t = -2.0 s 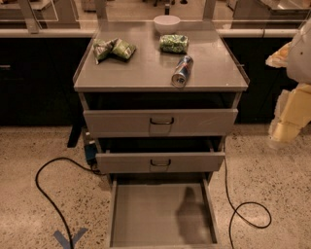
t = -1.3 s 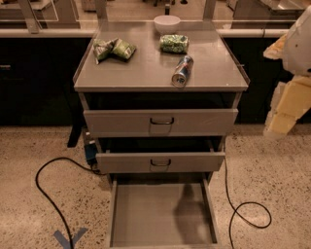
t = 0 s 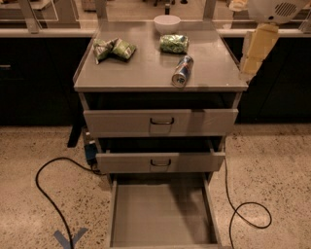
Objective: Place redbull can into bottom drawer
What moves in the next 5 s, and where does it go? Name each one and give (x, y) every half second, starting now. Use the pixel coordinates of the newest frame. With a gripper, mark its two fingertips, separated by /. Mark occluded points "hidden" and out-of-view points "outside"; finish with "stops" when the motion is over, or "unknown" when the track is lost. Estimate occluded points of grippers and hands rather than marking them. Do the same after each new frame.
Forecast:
yellow two-finger gripper: (230, 7)/(245, 79) (220, 4)/(239, 71) (211, 0)/(233, 66) (208, 1)/(231, 65) (204, 1)/(229, 64) (199, 4)/(225, 64) (190, 10)/(215, 68) (186, 11)/(212, 68) (179, 15)/(209, 69) (173, 23)/(206, 72) (169, 30)/(206, 74)

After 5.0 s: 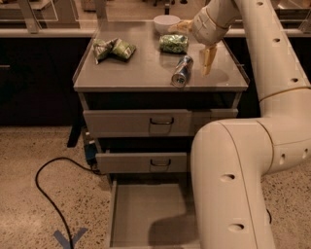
yellow two-finger gripper: (169, 30)/(206, 74) (168, 32)/(206, 74) (167, 35)/(206, 74) (166, 37)/(206, 75) (163, 42)/(204, 78) (161, 46)/(204, 78) (162, 46)/(206, 75) (163, 50)/(206, 81) (163, 53)/(205, 86) (167, 58)/(200, 87) (165, 56)/(201, 87)

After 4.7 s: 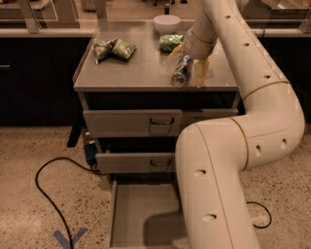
Red Bull can: (183, 71) (183, 71) (183, 71) (183, 71) (183, 71) (184, 72) (185, 72) (188, 67) (188, 59) stops
yellow two-finger gripper: (168, 59)/(199, 87) (163, 55)/(202, 87) (161, 56)/(203, 90) (161, 58)/(202, 92) (164, 67)/(197, 92) (169, 75)/(192, 92) (172, 77)/(190, 91) (175, 70)/(191, 85) (175, 60)/(190, 76) (173, 59)/(187, 74) (173, 59)/(187, 76)

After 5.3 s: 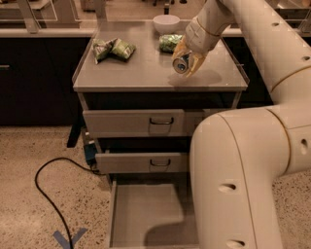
Red Bull can: (187, 59) (187, 57) (190, 52) (196, 45) (197, 54) (186, 98) (184, 119) (183, 121) (186, 139) (189, 158) (190, 169)
yellow two-finger gripper: (173, 59)/(187, 77) (172, 57)/(184, 75) (173, 50)/(185, 71) (177, 39)/(188, 65) (175, 48)/(186, 76) (166, 90)/(177, 116) (166, 113)/(175, 135) (165, 114)/(175, 137) (169, 132)/(179, 154) (174, 152)/(183, 173) (176, 162)/(184, 182)

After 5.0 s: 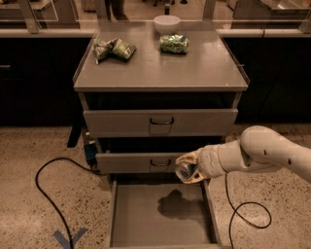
Red Bull can: (190, 169) (187, 183) (185, 193) (182, 202) (179, 206) (179, 212) (179, 216) (175, 218) (170, 216) (164, 214) (163, 215)
yellow two-finger gripper: (176, 162)/(184, 182) (174, 176)/(182, 196) (173, 186)/(180, 206) (171, 195)/(178, 214) (168, 199)/(175, 218) (169, 205)/(175, 223) (171, 209)/(176, 227) (168, 211)/(173, 228) (162, 210)/(167, 227) (157, 208)/(163, 223) (156, 209)/(161, 224)

